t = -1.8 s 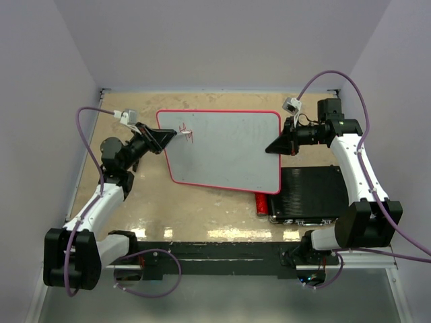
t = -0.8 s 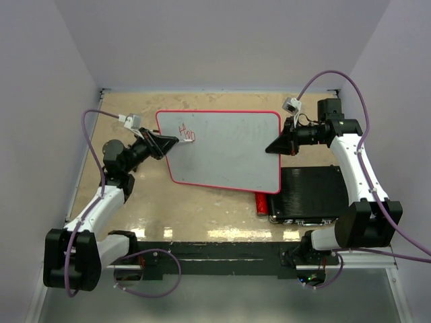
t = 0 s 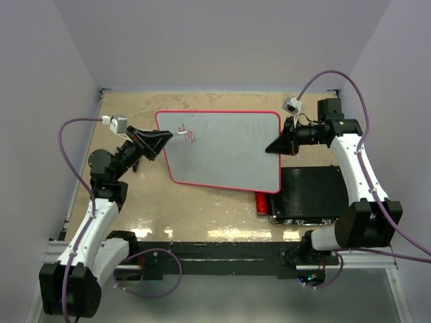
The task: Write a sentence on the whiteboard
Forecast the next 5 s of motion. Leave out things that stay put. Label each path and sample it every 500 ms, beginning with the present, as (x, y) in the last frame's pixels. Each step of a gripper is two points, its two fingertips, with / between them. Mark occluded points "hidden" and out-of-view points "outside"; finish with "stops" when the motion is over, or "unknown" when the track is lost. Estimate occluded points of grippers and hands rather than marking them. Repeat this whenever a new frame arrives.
white marker with red tip: (174, 135) (174, 140) (170, 138) (167, 131) (168, 131) (169, 134) (169, 137) (171, 138) (175, 141) (181, 148) (184, 149)
robot's left gripper: (170, 132)/(171, 133) (170, 138)/(171, 139) (164, 135)/(165, 135) (162, 129)/(164, 129) (164, 129)/(165, 129) (164, 131)/(165, 131) (166, 137)/(167, 137) (165, 137)/(167, 137) (171, 138)/(173, 138) (177, 146)/(178, 147) (180, 147)/(182, 148)

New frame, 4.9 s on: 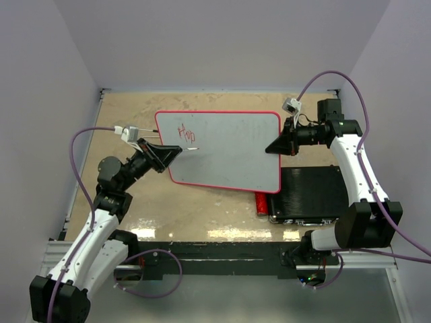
white marker with red tip: (184, 149) (189, 144) (184, 137) (186, 138) (187, 135) (186, 134) (186, 135) (187, 137) (190, 139) (191, 134) (193, 130)
robot's left gripper: (180, 147)/(181, 148) (185, 142)/(186, 143) (179, 135)/(181, 135) (181, 136)/(183, 136) (183, 133)/(184, 134) (181, 132)/(183, 132) (180, 133)/(182, 133) (182, 135)/(184, 136) (187, 136)/(188, 137) (185, 130)/(186, 130) (187, 127)/(189, 128)

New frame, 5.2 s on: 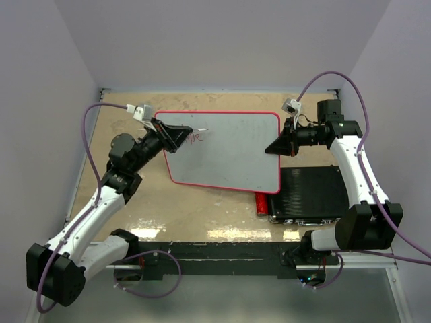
white marker with red tip: (194, 130) (192, 133) (191, 137) (191, 138) (190, 139) (194, 138) (195, 136) stops
robot's left gripper: (190, 128)/(191, 128) (187, 133)/(189, 133) (186, 135)/(187, 135) (186, 136)/(187, 137) (185, 137)/(187, 137) (190, 136)/(191, 137) (190, 134)/(192, 134) (190, 134)/(192, 135) (189, 136)/(190, 137) (191, 135)/(193, 136) (193, 133)/(194, 133)

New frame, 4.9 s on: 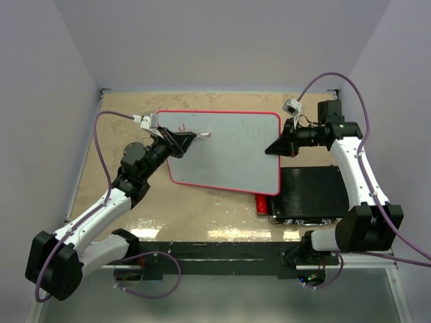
white marker with red tip: (198, 135) (197, 140) (199, 138) (201, 136) (201, 137) (201, 140) (202, 140) (203, 136) (205, 137) stops
robot's left gripper: (193, 133)/(194, 133) (192, 139)/(193, 139) (194, 139)/(195, 140) (196, 132)/(197, 133) (196, 133)/(198, 133) (197, 141)/(198, 141) (197, 135)/(199, 136) (198, 133)/(199, 134) (200, 133)/(202, 134) (201, 139)/(202, 140) (201, 138)/(202, 139)

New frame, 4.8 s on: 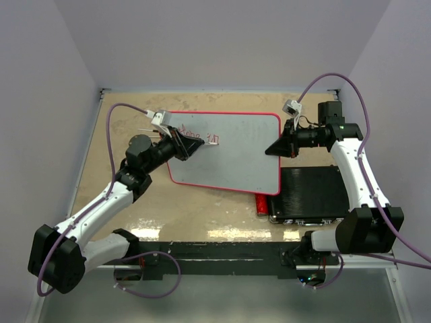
white marker with red tip: (205, 143) (196, 138) (186, 144) (186, 148) (189, 149) (191, 151) (192, 151) (194, 152) (194, 153) (196, 154) (210, 159)
robot's left gripper: (201, 140)/(203, 140) (190, 130)/(191, 130) (182, 140)/(183, 141) (181, 148)/(182, 148) (185, 148)/(186, 148) (186, 148)/(187, 149) (188, 149)/(188, 150) (189, 150)/(190, 150) (189, 150)/(190, 151) (192, 152)/(193, 152) (205, 155)/(206, 156)

